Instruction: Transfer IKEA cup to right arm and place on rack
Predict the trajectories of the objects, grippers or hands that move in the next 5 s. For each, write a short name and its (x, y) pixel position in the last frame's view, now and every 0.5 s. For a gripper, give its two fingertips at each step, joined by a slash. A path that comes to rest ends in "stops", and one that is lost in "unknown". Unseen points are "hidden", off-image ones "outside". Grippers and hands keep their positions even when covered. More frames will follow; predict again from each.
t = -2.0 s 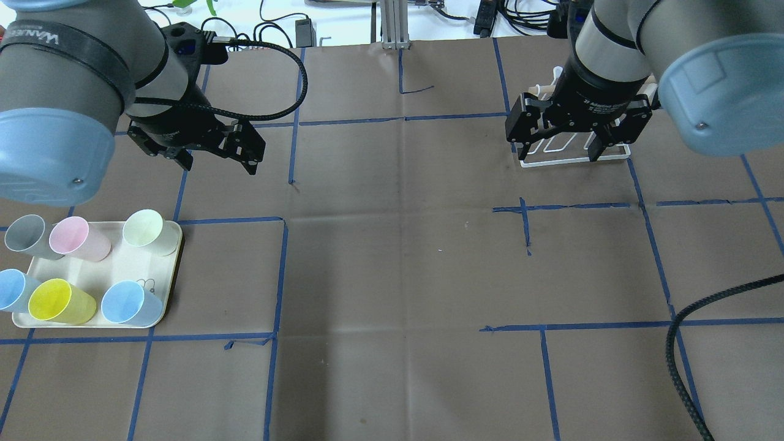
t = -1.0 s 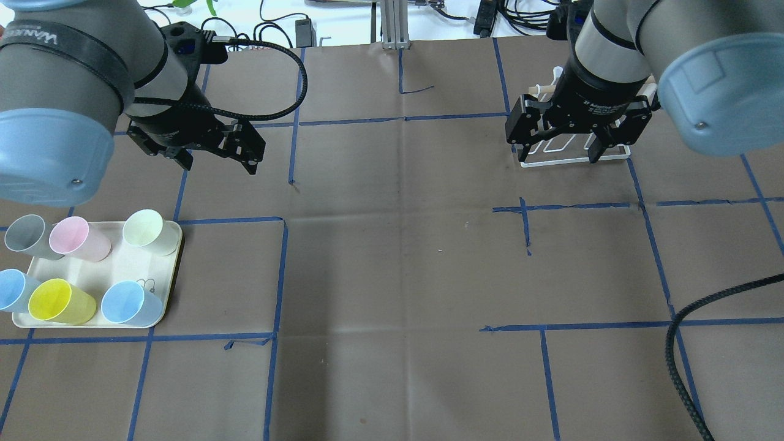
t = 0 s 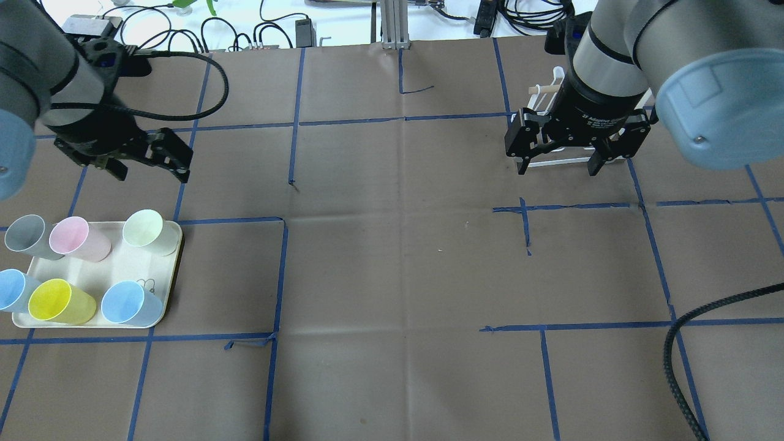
white plastic cup: (152, 233) (152, 233) (152, 233) (152, 233) (152, 233) (151, 234) (145, 234) (117, 219) (99, 169) (138, 108) (221, 64)
robot's left gripper: (129, 176)/(186, 178) (67, 197)/(123, 199) (103, 216)/(152, 216) (132, 228)/(176, 228) (142, 233)/(184, 233) (144, 235)/(184, 235) (159, 237)/(165, 237) (133, 223)/(134, 223) (116, 164)/(117, 164) (155, 102)/(156, 102) (238, 66)/(239, 66)
robot's right gripper: (522, 170)/(586, 171) (523, 171)/(587, 173) (523, 171)/(587, 173) (522, 172)/(587, 173) (522, 172)/(586, 173) (520, 171)/(585, 173) (519, 170)/(583, 172) (504, 168)/(566, 173) (472, 145)/(531, 156) (459, 121)/(514, 133) (449, 74)/(495, 104)

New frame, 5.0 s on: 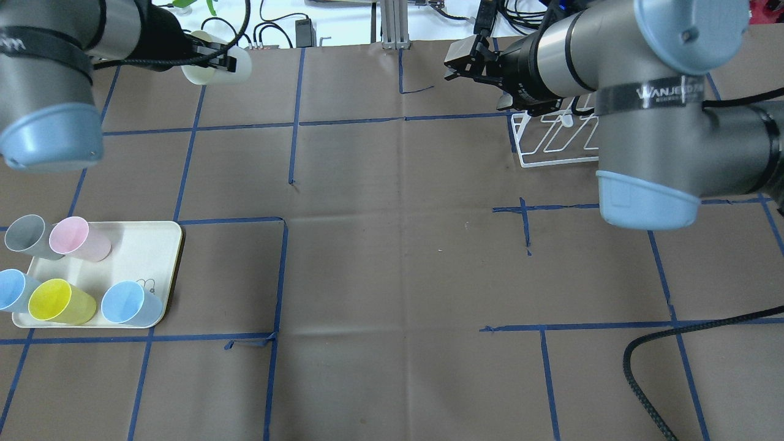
white plastic cup: (217, 62) (287, 84) (333, 103) (351, 111) (360, 115) stops
robot's left gripper: (232, 66)/(233, 66) (303, 94)/(304, 95) (352, 122)/(353, 123) (367, 125)/(368, 126) (376, 129)/(377, 130) stops
robot's right gripper: (450, 76)/(497, 104) (443, 62)/(474, 108) (450, 71)/(463, 123) (448, 76)/(455, 128) (416, 98)/(425, 145) (400, 106)/(410, 152) (386, 98)/(397, 143) (381, 97)/(392, 142) (366, 97)/(378, 142) stops

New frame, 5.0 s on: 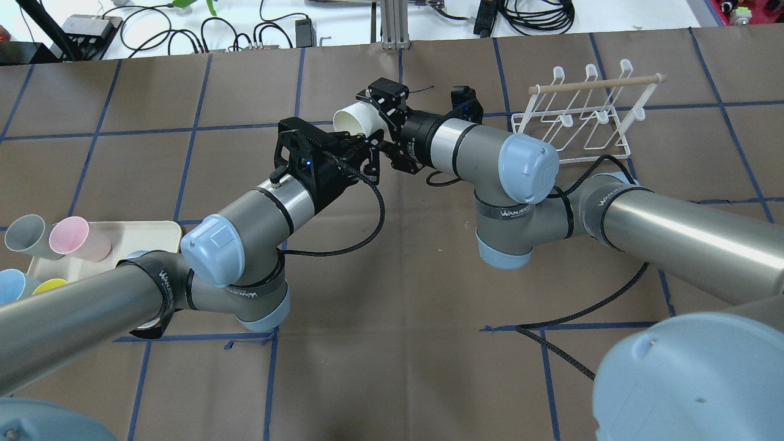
white plastic cup: (364, 118) (363, 118) (361, 121) (361, 121) (378, 102) (419, 74) (476, 49) (533, 24) (582, 2) (601, 3) (592, 17)
robot's left gripper: (380, 132)/(381, 132) (380, 131)/(381, 132) (373, 128)/(387, 135) (370, 126)/(390, 135) (360, 126)/(389, 140) (319, 122)/(362, 138) (279, 120)/(326, 128) (242, 127)/(292, 126) (219, 136)/(272, 132) (200, 147)/(256, 145) (207, 153)/(264, 146)
robot's right gripper: (362, 96)/(375, 141) (360, 96)/(371, 135) (357, 99)/(367, 133) (355, 100)/(365, 133) (370, 80)/(378, 115) (411, 39)/(420, 74) (459, 15)/(479, 38) outside/(554, 4) outside outside (568, 15)/(602, 13)

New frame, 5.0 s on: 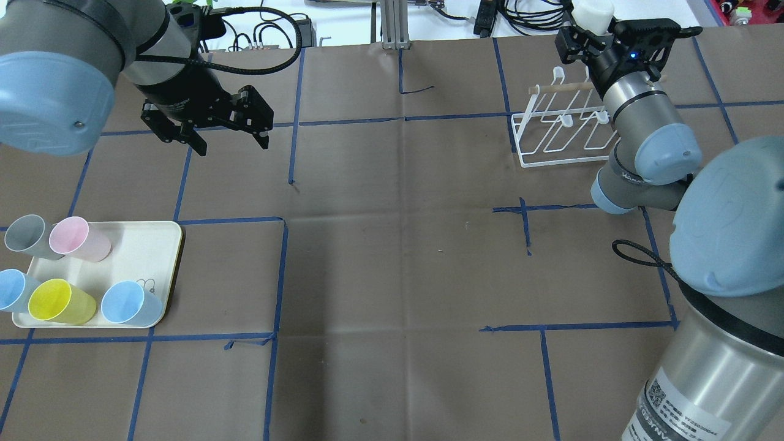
white plastic cup: (593, 16) (584, 29) (577, 39) (572, 42) (568, 47) (567, 42) (564, 45) (559, 64) (552, 88) stops
robot's left gripper: (207, 152)/(264, 145) (200, 174)/(258, 168) (132, 202)/(188, 199) (70, 250)/(125, 250) (66, 285)/(121, 284) (94, 297)/(145, 296) (112, 295)/(160, 294) (123, 302)/(169, 301) (124, 304)/(169, 303) (127, 303)/(169, 303) (147, 306)/(151, 306)
robot's right gripper: (568, 14)/(603, 12) (560, 31)/(594, 28) (554, 39)/(587, 35) (549, 43)/(581, 39) (546, 47)/(579, 43) (547, 41)/(579, 37) (545, 43)/(576, 39) (539, 45)/(570, 41) (535, 46)/(578, 40) (541, 27)/(586, 21) (514, 3)/outside

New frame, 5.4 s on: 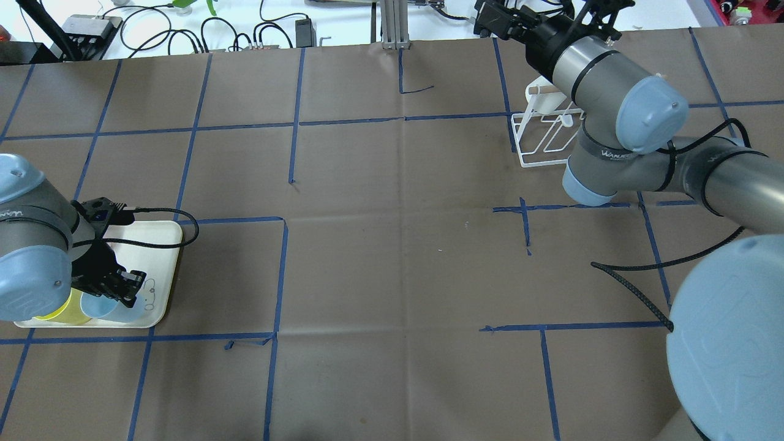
light blue plastic cup: (114, 301) (70, 248) (45, 172) (109, 119) (173, 79) (243, 58) (300, 65) (325, 82) (338, 89) (351, 93) (352, 93)
robot's left gripper: (130, 302)/(131, 303) (90, 250)/(92, 250) (64, 171)/(66, 171) (122, 118)/(123, 118) (183, 84)/(185, 85) (250, 67)/(251, 67) (317, 80)/(318, 81) (335, 102)/(336, 102) (359, 107)/(360, 108) (364, 109)/(365, 110) (365, 110)/(366, 111)
robot's right gripper: (481, 1)/(519, 12) (467, 16)/(485, 56) (443, 40)/(448, 88) (437, 46)/(439, 96) (436, 49)/(438, 99) (436, 49)/(437, 98) (430, 59)/(428, 109) (423, 67)/(423, 117) (412, 69)/(418, 117) (393, 70)/(402, 117) (375, 77)/(386, 122)

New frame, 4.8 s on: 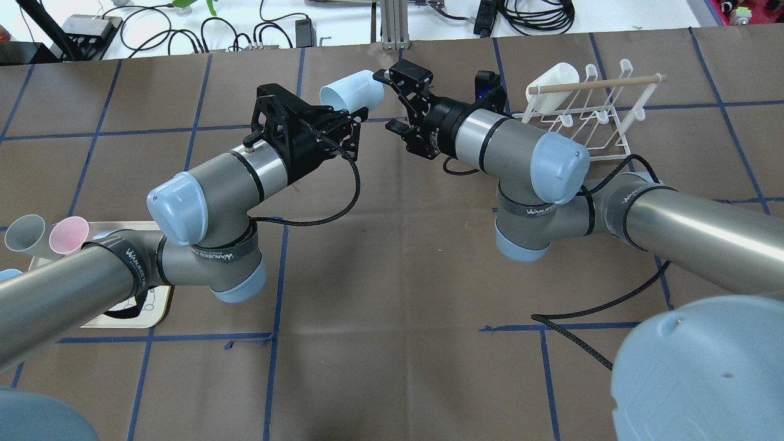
light blue plastic cup: (352, 93) (352, 94) (352, 94) (352, 94) (352, 94) (352, 96) (351, 97) (349, 99) (351, 98) (365, 76) (421, 42)
robot's left gripper: (365, 110)/(366, 111) (365, 110)/(366, 111) (365, 111)/(367, 111) (365, 110)/(367, 111) (365, 110)/(367, 111) (365, 110)/(367, 111) (365, 110)/(367, 111) (363, 108)/(366, 109) (342, 100)/(377, 118) (313, 109)/(356, 128) (258, 120)/(303, 131)
robot's right gripper: (379, 75)/(389, 122) (369, 78)/(381, 124) (359, 76)/(372, 121) (353, 69)/(366, 114) (352, 67)/(365, 112) (348, 71)/(361, 115) (345, 76)/(357, 113) (344, 78)/(355, 111) (346, 74)/(356, 108) (359, 51)/(368, 86) (418, 10)/(427, 43)

